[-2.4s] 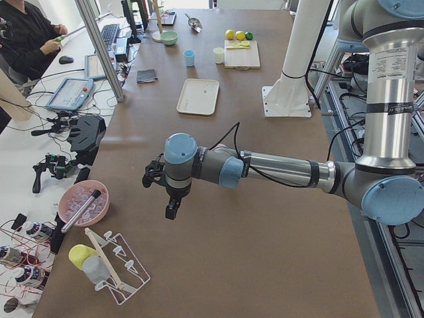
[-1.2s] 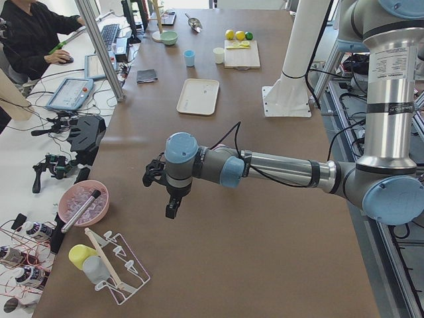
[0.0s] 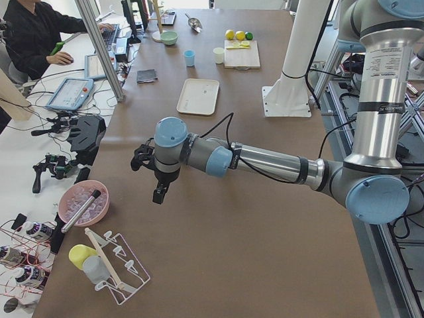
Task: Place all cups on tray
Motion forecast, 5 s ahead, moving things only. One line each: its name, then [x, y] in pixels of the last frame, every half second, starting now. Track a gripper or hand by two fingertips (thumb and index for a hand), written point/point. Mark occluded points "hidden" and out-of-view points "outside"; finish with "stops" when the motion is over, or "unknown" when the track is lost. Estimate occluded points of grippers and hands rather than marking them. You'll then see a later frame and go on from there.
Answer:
pink cup: hidden hidden hidden hidden [219, 154] [219, 154] [218, 154] [217, 153] [215, 140] [206, 115] [203, 106]
hand on the right: [106, 28]/[113, 28] [106, 28]/[113, 28] [106, 28]/[113, 28] [106, 28]/[113, 28] [106, 28]/[113, 28] [103, 32]/[109, 32] [101, 36]/[106, 36] stops
robot's left gripper: [162, 188]/[171, 168] [179, 169]/[186, 149] [193, 156]/[196, 138] [210, 155]/[213, 139] [217, 163]/[220, 147] [217, 165]/[220, 150] [216, 166]/[218, 154] [215, 158]/[215, 157] [212, 139]/[212, 138] [203, 117]/[203, 116] [200, 102]/[200, 102]
robot's right gripper: [212, 8]/[213, 4] [213, 9]/[213, 5] [212, 9]/[212, 4] [212, 9]/[211, 5] [209, 10]/[210, 6] [209, 15]/[210, 12] [209, 20]/[210, 16] [209, 24]/[210, 20] [209, 27]/[211, 23] [211, 40]/[212, 35] [216, 49]/[217, 43]

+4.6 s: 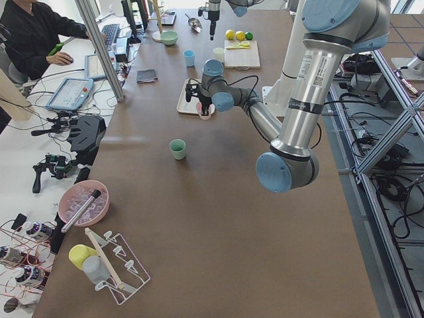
pink cup: [204, 111] [203, 105] [202, 99] [201, 95] [202, 98] [203, 99] stops
cream cup: [219, 55] hidden hidden hidden hidden hidden [211, 47] [210, 50] [210, 55] hidden hidden
hand on the right: [100, 36]/[106, 36] [100, 36]/[106, 36] [100, 36]/[106, 36] [100, 36]/[106, 36] [100, 36]/[106, 36] [102, 34]/[108, 34] [105, 30]/[111, 30] stops
robot's left gripper: [202, 114]/[202, 113] [200, 102]/[200, 101] [200, 98]/[200, 98] [201, 99]/[201, 99] [200, 100]/[200, 100] [203, 105]/[203, 104] [206, 105]/[206, 105] [205, 105]/[205, 104] [204, 101]/[205, 91] [187, 107]/[190, 94] [175, 123]/[180, 110]
robot's right gripper: [212, 42]/[213, 37] [217, 50]/[218, 44] [219, 54]/[220, 48] [219, 55]/[219, 53] [218, 53]/[218, 53] [215, 47]/[215, 47] [212, 46]/[212, 46] [210, 48]/[210, 48] [210, 56]/[210, 55] [209, 70]/[209, 69] [210, 78]/[210, 77]

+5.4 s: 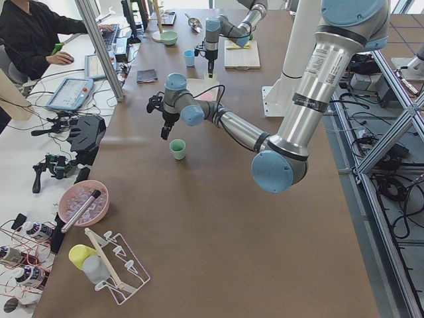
green cup: [178, 149] [178, 149] [178, 149] [178, 149] [178, 149] [179, 147] [173, 121] [174, 106] [180, 98] [185, 98] [190, 99]
green-handled reacher tool: [81, 32] [81, 32] [81, 32] [81, 32] [81, 32] [81, 32] [82, 32] [86, 24] [92, 12] [94, 16] [95, 20]
hand on the left: [68, 55]/[74, 60] [68, 55]/[74, 60] [67, 55]/[73, 60] [66, 54]/[71, 59] [65, 54]/[70, 58] [64, 53]/[69, 58] [58, 50]/[61, 54] [63, 40]/[66, 44] [75, 26]/[80, 32] [76, 30]/[82, 34] [77, 33]/[84, 37]
hand on the right: [106, 29]/[113, 28] [106, 29]/[113, 28] [104, 28]/[111, 27] [101, 25]/[106, 23] [96, 23]/[101, 22] [77, 32]/[83, 30] [77, 33]/[83, 33] [78, 31]/[84, 33] [81, 27]/[86, 31] [83, 29]/[87, 33] [84, 32]/[88, 36]
robot's left gripper: [166, 138]/[172, 125] [160, 150]/[167, 137] [162, 154]/[169, 140] [166, 157]/[173, 144] [172, 160]/[178, 148] [176, 151]/[176, 151] [168, 127]/[168, 127] [176, 108]/[176, 107] [180, 104]/[180, 103] [182, 104]/[182, 103] [190, 104]/[190, 104]
robot's right gripper: [210, 78]/[210, 78] [210, 78]/[210, 78] [210, 78]/[211, 78] [208, 77]/[209, 73] [201, 67]/[203, 61] [194, 56]/[197, 51] [190, 46]/[192, 39] [189, 49]/[189, 42] [190, 57]/[190, 50] [191, 59]/[191, 56] [187, 55]/[187, 54]

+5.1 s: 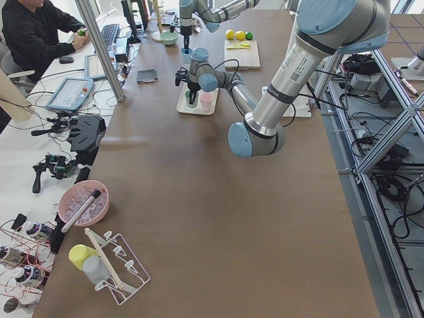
blue cup: [186, 56] [186, 55] [185, 55] hidden hidden hidden hidden hidden [189, 81] stops
robot's left gripper: [191, 104]/[191, 104] [189, 104]/[189, 103] [186, 105]/[186, 105] [180, 102]/[182, 93] [169, 105]/[174, 93] [165, 109]/[171, 97] [161, 111]/[167, 99] [157, 124]/[165, 111] [148, 151]/[157, 136] [153, 185]/[161, 168] [157, 204]/[164, 183]
robot's right gripper: [186, 53]/[186, 53] [185, 50]/[185, 50] [186, 52]/[186, 52] [188, 59]/[188, 59] [191, 69]/[191, 69] [192, 77]/[192, 76] [187, 77]/[188, 74] [178, 54]/[181, 49] [183, 31]/[185, 25] [186, 20]/[189, 14] [193, 9]/[195, 3]

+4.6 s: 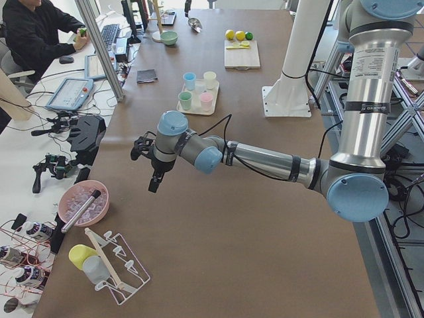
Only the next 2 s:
robot's left gripper: [153, 191]/[161, 172] [159, 206]/[165, 184] [169, 215]/[173, 192] [173, 219]/[177, 196] [174, 220]/[177, 197]
robot's right gripper: [186, 18]/[189, 11] [195, 8]/[197, 3] [204, 7]/[206, 2] stops

